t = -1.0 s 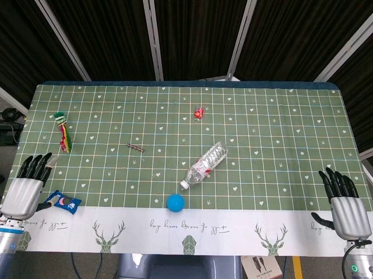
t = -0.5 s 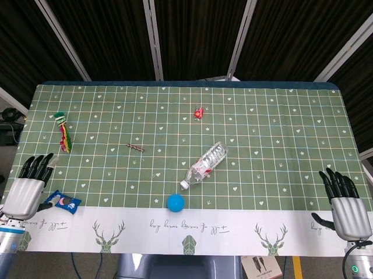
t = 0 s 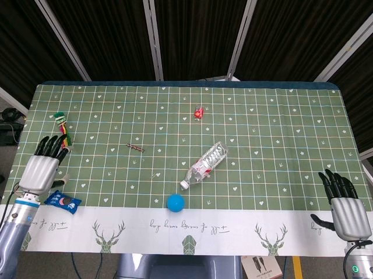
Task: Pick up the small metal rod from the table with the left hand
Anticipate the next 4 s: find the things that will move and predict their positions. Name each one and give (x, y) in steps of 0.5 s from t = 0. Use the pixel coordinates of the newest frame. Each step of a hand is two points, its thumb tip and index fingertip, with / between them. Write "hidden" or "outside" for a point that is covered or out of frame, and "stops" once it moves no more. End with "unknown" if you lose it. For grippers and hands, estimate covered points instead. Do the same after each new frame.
small metal rod: (135, 148) (135, 148) (135, 148) (135, 148) (135, 148) (136, 146) (140, 138) (144, 143) (151, 160)
left robot hand: (68, 176)/(72, 148) (88, 155)/(92, 136) (109, 149)/(114, 132) (124, 150)/(129, 135) (127, 151)/(132, 141) (129, 149)/(132, 141) (132, 141)/(136, 134) (139, 145)/(144, 140) (147, 163)/(152, 160)
right robot hand: (311, 215)/(319, 172) (312, 216)/(321, 173) (314, 217)/(324, 174) (315, 217)/(327, 174) (316, 217)/(328, 174) (315, 217)/(327, 174) (315, 217)/(327, 174) stops

